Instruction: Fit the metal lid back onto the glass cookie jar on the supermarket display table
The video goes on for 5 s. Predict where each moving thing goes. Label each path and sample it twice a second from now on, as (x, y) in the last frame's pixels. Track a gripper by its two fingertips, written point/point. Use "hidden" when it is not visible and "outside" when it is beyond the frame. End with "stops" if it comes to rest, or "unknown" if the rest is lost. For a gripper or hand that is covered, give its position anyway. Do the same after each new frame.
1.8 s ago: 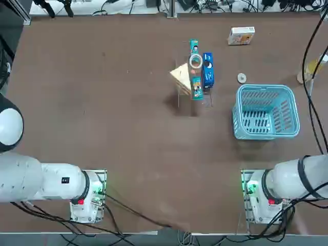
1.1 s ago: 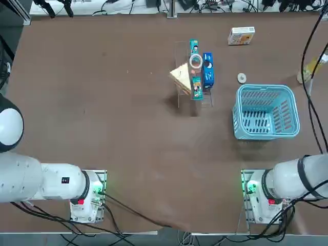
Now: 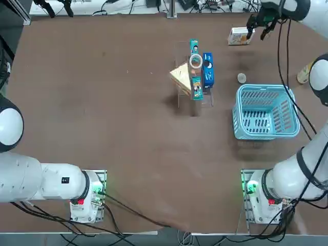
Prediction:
small round metal lid: (242, 78) (242, 78) (242, 78) (242, 78) (242, 78) (242, 78) (242, 78) (242, 78) (242, 77) (237, 64) (233, 51)
right gripper: (248, 38)/(262, 39) (241, 55)/(254, 56) (237, 68)/(249, 69) (237, 75)/(249, 76) (237, 76)/(249, 77) (237, 77)/(249, 78) (237, 77)/(249, 78) (239, 78)/(245, 78) (239, 78)/(245, 78) (235, 64)/(240, 65) (230, 51)/(236, 51)

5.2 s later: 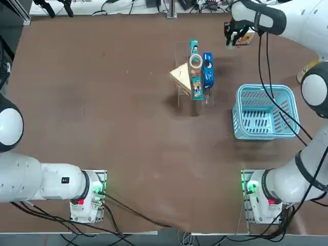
small round metal lid: (231, 45) (216, 45) (203, 48) (199, 53) (196, 58) (196, 61) stops
right gripper: (228, 44)/(233, 45) (212, 44)/(218, 45) (200, 46)/(206, 48) (195, 51)/(202, 53) (193, 56)/(199, 58) (193, 61)/(199, 63) stops

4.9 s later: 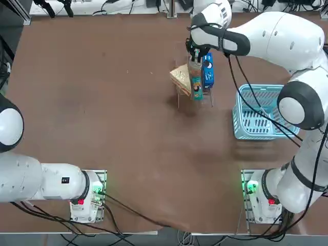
right gripper: (193, 60)/(199, 62) (193, 60)/(199, 62) (193, 60)/(199, 62) (193, 60)/(199, 62) (193, 60)/(199, 62) (193, 60)/(199, 62) (192, 60)/(199, 62) (192, 60)/(200, 62) (192, 58)/(201, 60) (192, 56)/(202, 58) (204, 44)/(216, 47)

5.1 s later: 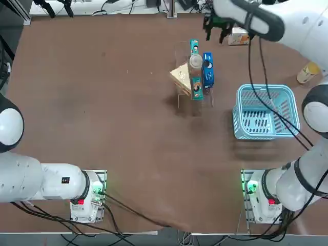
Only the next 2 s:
right gripper: (208, 40)/(221, 43) (242, 20)/(260, 22) (267, 18)/(286, 18) (274, 16)/(295, 15) (276, 15)/(297, 13)

